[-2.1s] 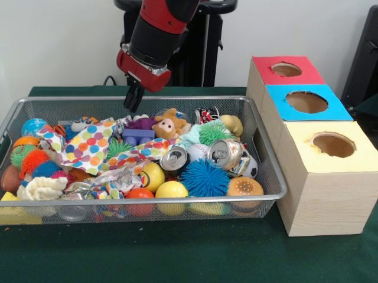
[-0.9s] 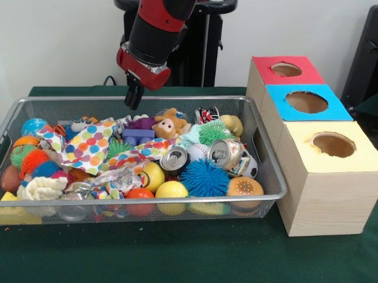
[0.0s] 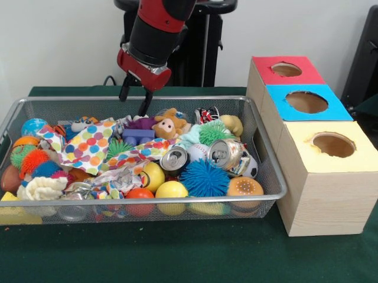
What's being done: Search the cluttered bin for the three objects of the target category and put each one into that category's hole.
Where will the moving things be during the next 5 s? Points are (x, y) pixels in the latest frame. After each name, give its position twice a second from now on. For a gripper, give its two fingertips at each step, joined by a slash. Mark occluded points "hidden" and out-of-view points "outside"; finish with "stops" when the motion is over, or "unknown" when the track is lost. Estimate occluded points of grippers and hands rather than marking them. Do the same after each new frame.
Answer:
gripper: (135, 112)/(121, 100) (131, 106)/(115, 95) (118, 93)/(101, 82) (80, 75)/(65, 63) (69, 55)/(54, 45) (84, 67)/(68, 57) (86, 71)/(70, 61) (78, 69)/(63, 59) (88, 74)/(72, 64) (89, 83)/(75, 73) (82, 85)/(69, 74)

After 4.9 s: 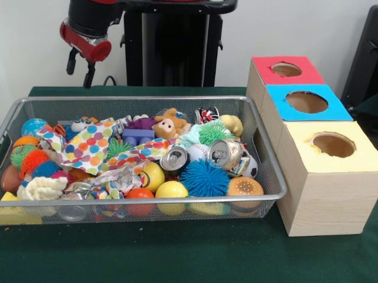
gripper: (81, 84)/(68, 74) (88, 85)/(75, 75) (89, 87)/(76, 77) (107, 92)/(96, 81) (133, 88)/(125, 76) (140, 93)/(134, 81) (143, 98)/(137, 86) (147, 104)/(141, 91) (144, 108)/(139, 96) (146, 108)/(140, 95) (151, 107)/(145, 94)

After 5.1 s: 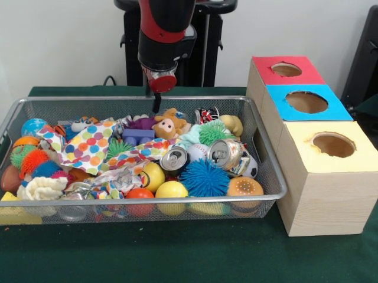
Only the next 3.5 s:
gripper: (151, 107)/(145, 94) (150, 107)/(144, 94) (152, 90)/(146, 77) (154, 82)/(148, 68) (153, 86)/(148, 72) (151, 93)/(146, 79) (148, 98)/(142, 83) (141, 98)/(136, 84)

